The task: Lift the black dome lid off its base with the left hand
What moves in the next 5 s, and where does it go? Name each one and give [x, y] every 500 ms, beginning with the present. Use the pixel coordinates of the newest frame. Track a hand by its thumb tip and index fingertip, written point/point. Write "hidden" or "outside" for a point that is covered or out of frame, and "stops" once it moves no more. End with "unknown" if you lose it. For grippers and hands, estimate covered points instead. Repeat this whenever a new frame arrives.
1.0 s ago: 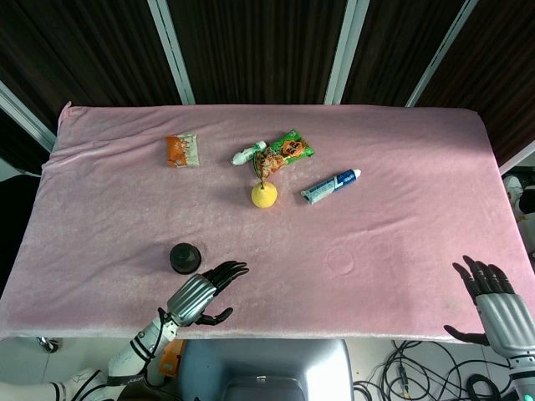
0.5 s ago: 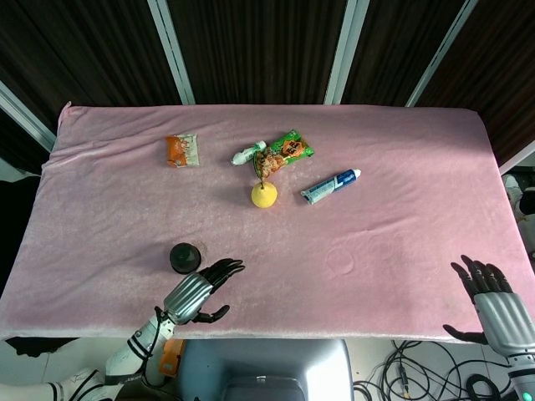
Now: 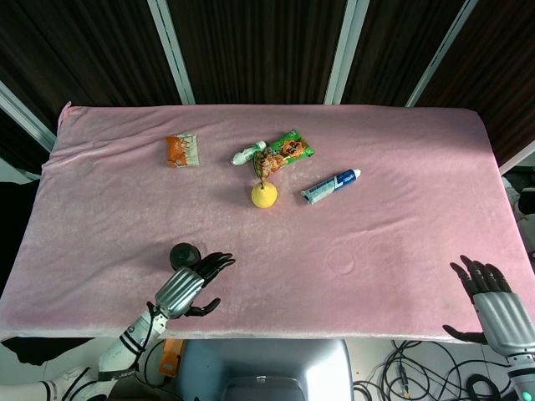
black dome lid: [185, 257] [185, 257] [185, 257] [185, 257] [185, 257] [189, 256] [189, 256] [184, 256] [168, 252] [147, 237] [172, 263]
black round base with dice: [186, 259] [186, 259] [186, 259] [186, 259] [187, 259] [191, 259] [190, 259] [185, 259] [170, 254] [149, 239] [176, 266]
left robot hand: [219, 299]/[236, 261] [183, 279]/[196, 240] [169, 276]/[179, 236] [176, 277]/[183, 236] [184, 273]/[191, 234] [194, 272]/[200, 237] [195, 271]/[199, 236] [188, 271]/[193, 237] [172, 267]/[177, 233] [153, 253]/[155, 217] [176, 279]/[184, 244]

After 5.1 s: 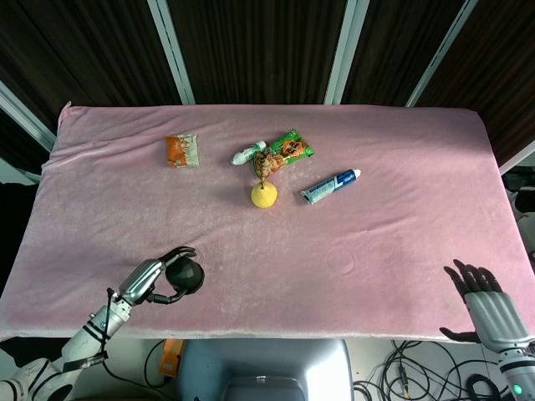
black dome lid: [183, 273] [142, 231] [161, 247] [172, 259] [170, 260] [167, 258] [147, 253] [130, 251] stops
black round base with dice: [187, 277] [143, 233] [163, 248] [174, 261] stops
left robot hand: [186, 290]/[196, 255] [149, 246]/[155, 214] [167, 261]/[170, 227] [177, 272]/[180, 237] [174, 274]/[176, 236] [170, 274]/[173, 237] [152, 268]/[155, 236] [135, 265]/[135, 230] [131, 267]/[129, 225] [115, 265]/[115, 223] [89, 272]/[93, 237]

